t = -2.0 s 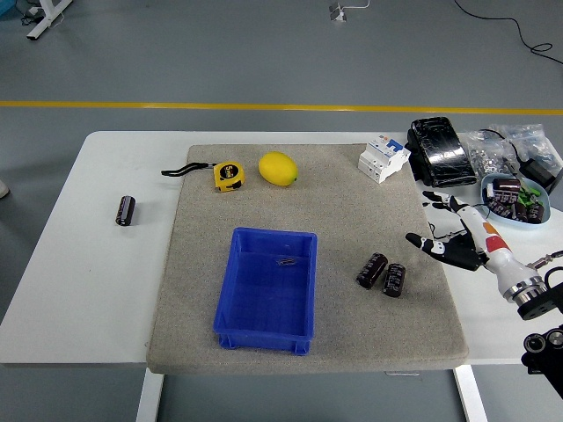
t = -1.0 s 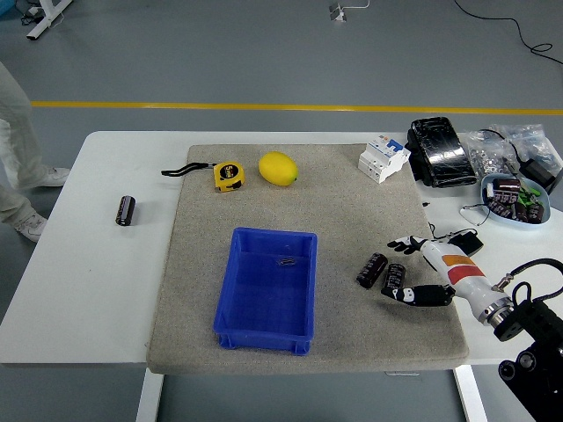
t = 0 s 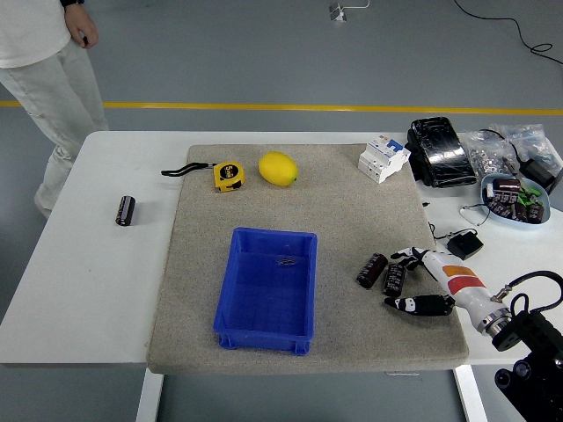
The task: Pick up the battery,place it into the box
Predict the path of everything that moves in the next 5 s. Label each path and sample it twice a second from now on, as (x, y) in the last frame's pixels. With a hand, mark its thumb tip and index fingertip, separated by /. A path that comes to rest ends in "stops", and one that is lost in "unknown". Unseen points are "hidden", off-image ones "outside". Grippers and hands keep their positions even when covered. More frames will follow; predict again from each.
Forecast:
black cylindrical battery: (394, 280) (395, 281) (395, 277) (373, 257) (315, 258) (282, 293) stops
white and black robot hand: (384, 301)/(391, 257) (389, 300)/(397, 263) (390, 295)/(395, 260) (367, 276)/(371, 239) (314, 275)/(309, 229) (301, 293)/(285, 224) (334, 287)/(330, 225) (350, 289)/(351, 234) (355, 291)/(359, 240) (358, 291)/(363, 255) (359, 283)/(367, 258)
person's hand with wristwatch: (83, 46)/(89, 47) (131, 51)/(137, 51) (190, 60)/(197, 58) (250, 73)/(258, 72) (289, 86)/(297, 88) (293, 88)/(301, 93) (296, 88)/(304, 94) (297, 87)/(305, 94) (296, 86)/(303, 93) stops

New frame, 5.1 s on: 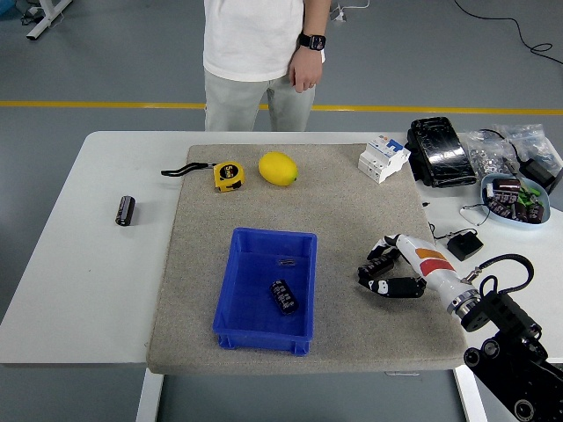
black cylindrical battery: (284, 296) (283, 296) (284, 295) (275, 309) (270, 323) (269, 328) stops
black cylindrical battery: (376, 267) (350, 255) (310, 240) (300, 260) (300, 266) stops
white and black robot hand: (359, 281)/(368, 258) (335, 272)/(342, 246) (297, 262)/(300, 232) (284, 279)/(271, 215) (297, 275)/(286, 202) (348, 244)/(358, 179) (385, 217)/(401, 183) (429, 230)/(433, 199) (439, 233)/(443, 203) (444, 234)/(450, 203) (447, 236)/(453, 205)
person's hand with wristwatch: (292, 84)/(299, 91) (242, 82)/(248, 88) (160, 79)/(165, 83) (29, 87)/(33, 90) outside outside outside outside outside outside outside

